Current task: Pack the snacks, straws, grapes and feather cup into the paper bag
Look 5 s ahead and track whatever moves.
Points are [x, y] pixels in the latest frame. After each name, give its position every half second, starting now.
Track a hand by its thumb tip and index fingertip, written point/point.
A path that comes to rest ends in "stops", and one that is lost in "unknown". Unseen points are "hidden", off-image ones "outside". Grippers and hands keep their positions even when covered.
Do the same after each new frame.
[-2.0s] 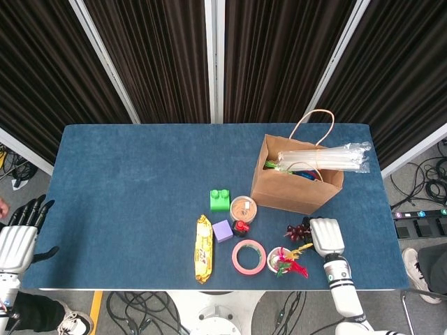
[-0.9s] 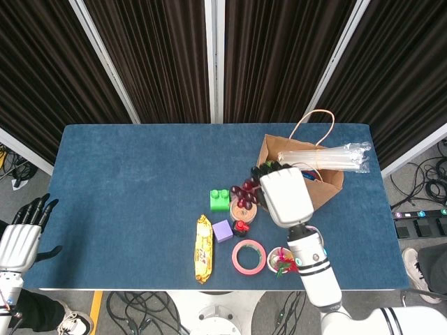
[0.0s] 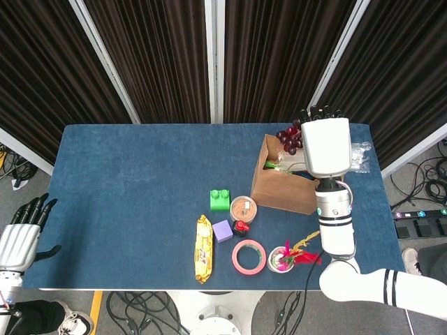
dark red grape bunch: [293, 136] [303, 137] [270, 156] [272, 165] [272, 165] hidden [272, 165] stops
left robot hand: [60, 246]/[57, 200] [60, 248]/[57, 201] [59, 247]/[56, 200] [61, 246]/[58, 200] [63, 246]/[60, 200] [63, 247]/[60, 200] [65, 248]/[62, 201] [65, 249]/[63, 202] [67, 249]/[66, 203] stops
right robot hand: [299, 140]/[302, 113] [309, 139]/[312, 115] [308, 154]/[307, 117] [303, 144]/[307, 106] [269, 155]/[272, 114] [278, 201]/[262, 168] [313, 235]/[298, 205] [349, 261]/[342, 231] [355, 276]/[352, 245] [327, 277]/[319, 237] [309, 277]/[300, 232]

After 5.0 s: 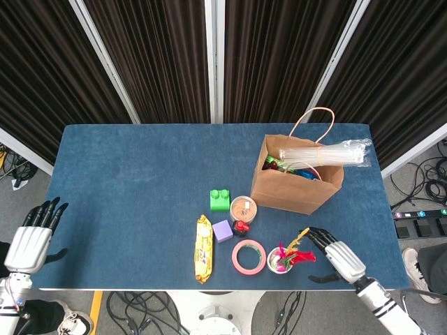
white cup with colorful feathers: [286, 258] [286, 258] [285, 258] [283, 256] [286, 245] [284, 206] [282, 159] [303, 142] [301, 143] [281, 154] [273, 158]
right robot hand: [309, 277]/[300, 232] [289, 275]/[277, 231] [284, 276]/[271, 239] [278, 272]/[272, 245] [284, 261]/[275, 235] [286, 222]/[272, 191] [282, 179]/[270, 141] [298, 160]/[294, 126] [306, 160]/[300, 124] [306, 164]/[303, 111] [322, 162]/[337, 99]

